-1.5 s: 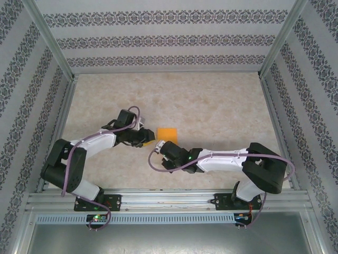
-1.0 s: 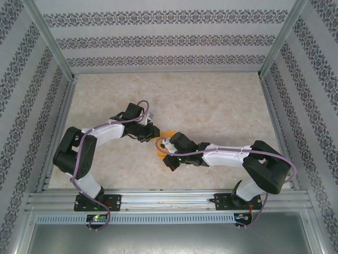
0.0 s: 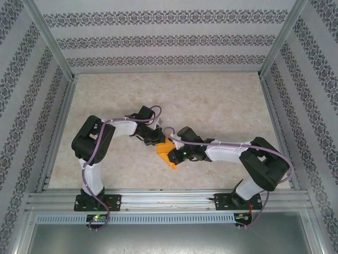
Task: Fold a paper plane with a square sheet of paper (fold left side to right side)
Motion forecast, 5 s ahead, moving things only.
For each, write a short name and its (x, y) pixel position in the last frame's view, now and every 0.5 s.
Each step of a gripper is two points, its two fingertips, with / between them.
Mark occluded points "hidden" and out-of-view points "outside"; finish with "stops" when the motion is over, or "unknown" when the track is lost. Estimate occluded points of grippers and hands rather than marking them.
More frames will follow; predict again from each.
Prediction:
robot's left gripper: (165, 143)/(166, 142) (165, 143)/(166, 143) (165, 143)/(166, 143) (165, 143)/(166, 143) (165, 143)/(166, 143) (165, 143)/(166, 143) (165, 143)/(167, 142) (162, 134)/(163, 134) (161, 147)/(161, 147) (167, 152)/(168, 152) (166, 153)/(167, 153)

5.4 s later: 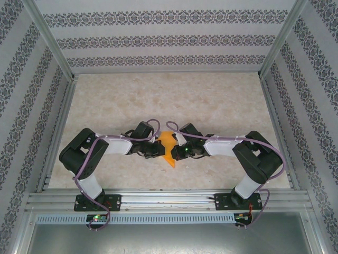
robot's right gripper: (171, 155)/(171, 155) (175, 146)/(179, 145) (172, 160)/(173, 160) (171, 162)/(171, 162) (170, 164)/(171, 164) (171, 164)/(171, 164) (172, 165)/(172, 165) (175, 168)/(175, 169) (171, 162)/(171, 162) stops

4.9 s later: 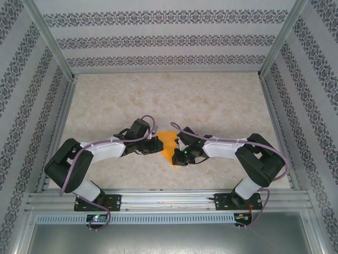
robot's left gripper: (164, 148)/(165, 148) (169, 155)/(169, 154) (169, 154)/(169, 154) (169, 153)/(169, 153) (161, 145)/(161, 145) (153, 138)/(153, 138) (166, 152)/(166, 152) stops
robot's right gripper: (172, 163)/(173, 163) (172, 163)/(173, 163) (173, 163)/(173, 163) (173, 163)/(173, 163) (173, 163)/(173, 163) (173, 163)/(173, 163) (173, 162)/(174, 162) (173, 162)/(174, 162) (170, 156)/(171, 156) (166, 156)/(166, 156) (166, 157)/(167, 157)

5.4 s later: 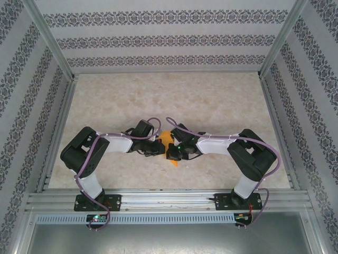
robot's left gripper: (166, 152)/(166, 152) (166, 152)/(166, 152) (166, 152)/(166, 152) (166, 152)/(166, 152) (166, 152)/(166, 152) (167, 151)/(167, 151) (163, 141)/(167, 140) (150, 140)/(156, 137) (152, 140)/(158, 136) (160, 135)/(162, 134) (163, 134)/(163, 134)
robot's right gripper: (166, 157)/(167, 157) (169, 159)/(169, 159) (172, 160)/(172, 160) (169, 161)/(169, 161) (172, 163)/(172, 164) (182, 164)/(182, 164) (176, 151)/(184, 151) (172, 149)/(177, 149) (175, 144)/(176, 144) (176, 143)/(177, 143) (177, 146)/(185, 144)

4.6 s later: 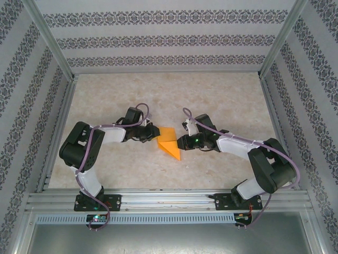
robot's left gripper: (161, 134)/(162, 134) (163, 134)/(164, 134) (165, 133)/(165, 133) (166, 134)/(166, 134) (165, 133)/(166, 133) (155, 130)/(159, 127) (146, 133)/(151, 129) (151, 140)/(156, 137) (164, 145)/(169, 142) (168, 142)/(174, 140) (167, 143)/(173, 140)
robot's right gripper: (176, 143)/(177, 143) (175, 149)/(183, 145) (170, 158)/(178, 153) (170, 155)/(176, 151) (172, 154)/(174, 152) (174, 154)/(175, 154) (178, 155)/(178, 155) (177, 154)/(177, 154) (175, 156)/(175, 156) stops

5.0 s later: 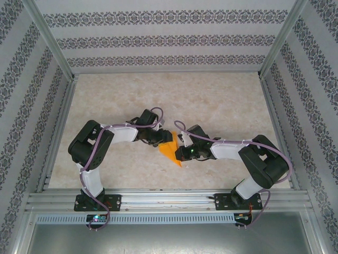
robot's right gripper: (174, 155)/(175, 155) (173, 154)/(176, 154) (175, 147)/(180, 147) (174, 148)/(175, 148) stops

